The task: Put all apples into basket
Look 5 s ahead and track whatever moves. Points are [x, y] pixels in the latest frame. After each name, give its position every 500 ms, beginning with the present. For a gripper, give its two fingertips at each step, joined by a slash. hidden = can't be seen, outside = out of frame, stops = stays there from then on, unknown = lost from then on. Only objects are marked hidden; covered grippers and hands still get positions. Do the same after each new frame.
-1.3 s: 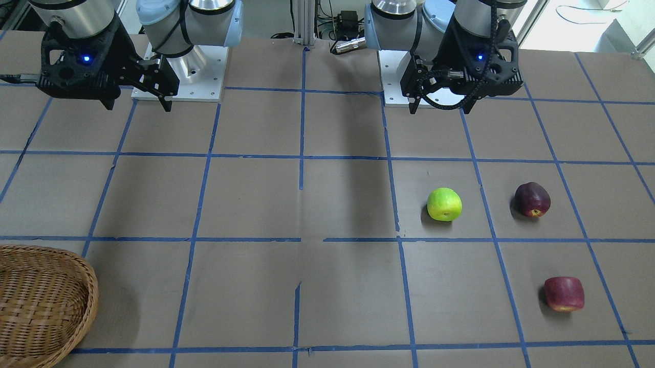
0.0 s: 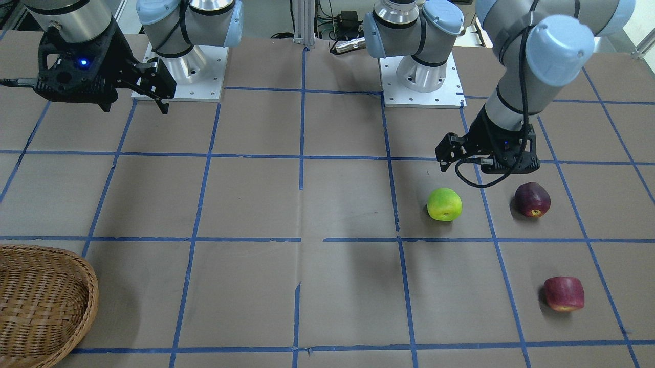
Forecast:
green apple: [444, 204] [442, 206] [440, 208] [438, 210] [379, 216] [315, 223] [291, 224] [291, 224] [291, 224] [291, 224] [251, 235]
robot's left gripper: [482, 168]/[442, 169] [464, 197]/[429, 198] [456, 203]/[423, 202] [449, 208]/[420, 208] [385, 214]/[356, 220] [315, 217]/[286, 223] [312, 225]/[277, 231] [384, 223]/[345, 231] [486, 204]/[442, 204] [546, 187]/[504, 181] [557, 193]/[521, 186]
robot's right gripper: [165, 111]/[112, 110] [165, 112]/[113, 110] [165, 114]/[113, 112] [166, 115]/[113, 113] [168, 117]/[117, 115] [171, 132]/[121, 130] [177, 166]/[129, 165] [211, 182]/[165, 185] [277, 194]/[238, 204] [300, 204]/[264, 216] [306, 211]/[273, 223]

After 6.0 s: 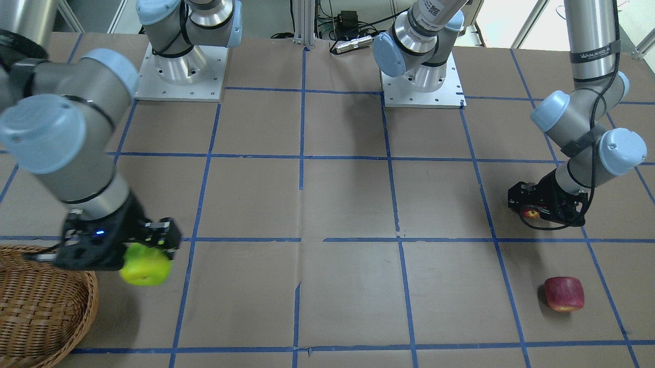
dark purple apple: [531, 200] [474, 208] [435, 213] hidden hidden [308, 222] [308, 222] [308, 222] [276, 232] [232, 246] [187, 260]
red apple: [563, 293] [563, 293] [563, 293] [563, 293] [563, 293] [563, 293] [563, 293] [563, 293] [534, 283] [493, 269] [453, 254]
robot's left gripper: [539, 212]/[509, 204] [512, 215]/[485, 211] [403, 224]/[374, 228] [319, 222]/[291, 225] [328, 230]/[290, 233] [427, 246]/[384, 249] [550, 268]/[505, 263] [595, 288]/[552, 279] [584, 307]/[544, 297] [566, 296]/[536, 288] [496, 269]/[467, 266]
robot's right gripper: [178, 253]/[137, 254] [12, 276]/outside outside outside [12, 280]/outside [159, 260]/[109, 263] [277, 230]/[234, 234] [313, 213]/[275, 218] [320, 213]/[285, 218] [318, 220]/[287, 224] [246, 253]/[211, 251]

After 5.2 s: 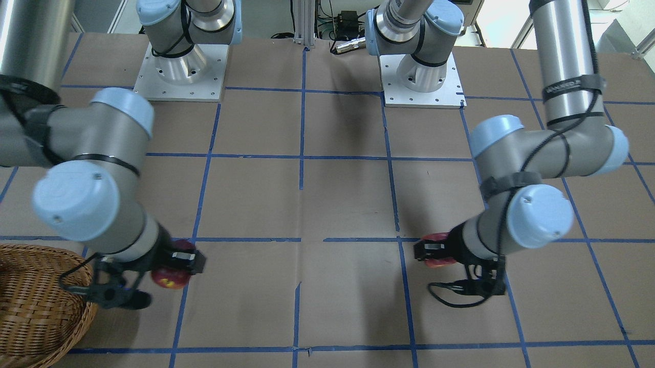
dark purple apple: [172, 265] [38, 284] [10, 298] [3, 306] stops
red apple: [439, 249] [318, 223] [297, 218] [291, 220] [290, 222] [290, 222] [290, 222] [291, 221] [250, 231] [192, 244] [134, 258]
robot's left gripper: [450, 257]/[420, 256] [326, 226]/[297, 227] [315, 225]/[282, 226] [367, 215]/[328, 217] [420, 158]/[376, 158] [449, 131]/[403, 132] [454, 133]/[406, 134] stops
robot's right gripper: [193, 269]/[156, 263] [51, 291]/[13, 282] [3, 304]/outside [75, 279]/[26, 270] [249, 248]/[205, 241] [308, 223]/[269, 221] [305, 226]/[269, 218] [304, 227]/[270, 215] [304, 225]/[280, 215] [279, 239]/[253, 227] [161, 271]/[131, 257]

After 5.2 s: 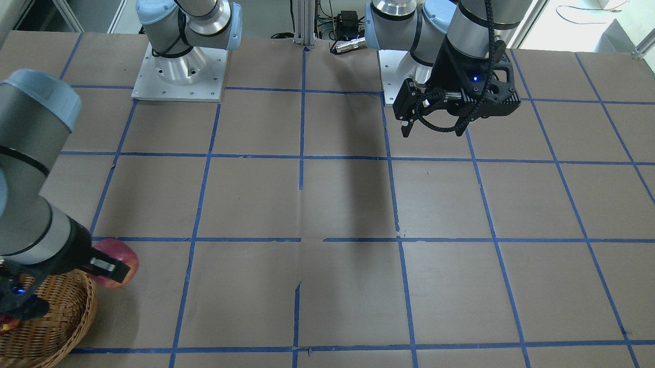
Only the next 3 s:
red apple: [114, 263] [81, 285] [48, 307] [33, 315] stops
robot's right gripper: [119, 275]/[86, 262] [29, 291]/outside [24, 276]/outside [70, 174]/[16, 160] [162, 125]/[108, 118] [186, 118]/[135, 113] [184, 120]/[134, 116]

